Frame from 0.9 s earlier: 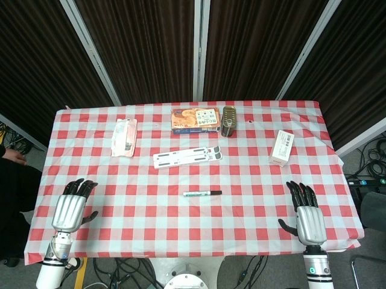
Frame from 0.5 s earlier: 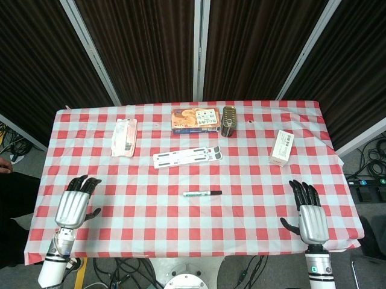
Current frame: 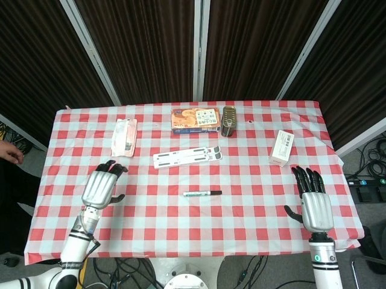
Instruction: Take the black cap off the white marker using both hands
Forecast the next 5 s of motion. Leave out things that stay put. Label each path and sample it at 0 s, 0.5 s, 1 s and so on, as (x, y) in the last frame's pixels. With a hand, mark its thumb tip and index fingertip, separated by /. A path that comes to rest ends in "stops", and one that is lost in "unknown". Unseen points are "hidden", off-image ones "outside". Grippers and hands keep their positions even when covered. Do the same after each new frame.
white marker body: (198, 194) (198, 194) (198, 194) (198, 194) (198, 194) (198, 193) (198, 193) (200, 191) (205, 189) stops
black marker cap: (216, 193) (216, 193) (216, 193) (216, 193) (216, 193) (216, 192) (216, 191) (218, 188) (223, 186) stops
left robot hand: (124, 195)/(127, 171) (164, 200)/(168, 179) (189, 202)/(193, 185) (191, 201)/(194, 187) (194, 200)/(195, 189) (193, 198)/(194, 189) (193, 196)/(194, 189) (195, 195)/(196, 188) (199, 193)/(199, 185) stops
right robot hand: (285, 206)/(293, 168) (283, 207)/(289, 169) (281, 207)/(288, 170) (283, 208)/(290, 170) (283, 207)/(291, 170) (284, 207)/(291, 170) (284, 207)/(291, 170) (276, 206)/(282, 172) (254, 200)/(250, 179) (234, 193)/(229, 179) (225, 190)/(221, 181)
human hand: (22, 156)/(18, 163) (19, 148)/(16, 155) (19, 157)/(15, 165) (14, 160)/(11, 168) (13, 146)/(12, 154) (10, 152)/(8, 160) (7, 155)/(4, 162) (6, 148)/(3, 154) (11, 143)/(6, 150) (13, 162)/(9, 171) (11, 160)/(8, 168)

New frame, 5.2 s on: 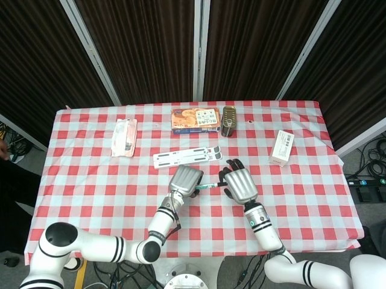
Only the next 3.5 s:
white marker body: (204, 187) (206, 188) (205, 188) (205, 188) (201, 187) (192, 185) (186, 185) (185, 186)
black marker cap: (223, 184) (224, 186) (224, 186) (224, 186) (221, 173) (217, 165) stops
left robot hand: (198, 190)/(198, 184) (200, 192)/(200, 185) (199, 192)/(199, 185) (199, 192)/(199, 185) (194, 190)/(194, 184) (185, 189)/(184, 182) (178, 189)/(179, 177) (151, 181)/(152, 161)
right robot hand: (225, 190)/(221, 181) (223, 191)/(220, 184) (222, 190)/(219, 184) (222, 189)/(220, 184) (227, 187)/(225, 183) (240, 186)/(238, 182) (256, 187)/(255, 181) (278, 198)/(278, 183)
human hand: (8, 154)/(7, 160) (5, 143)/(3, 150) (9, 160)/(8, 169) (8, 159)/(6, 167) (13, 151)/(10, 158) (17, 158)/(12, 166) (14, 165)/(8, 173) (11, 149)/(7, 155)

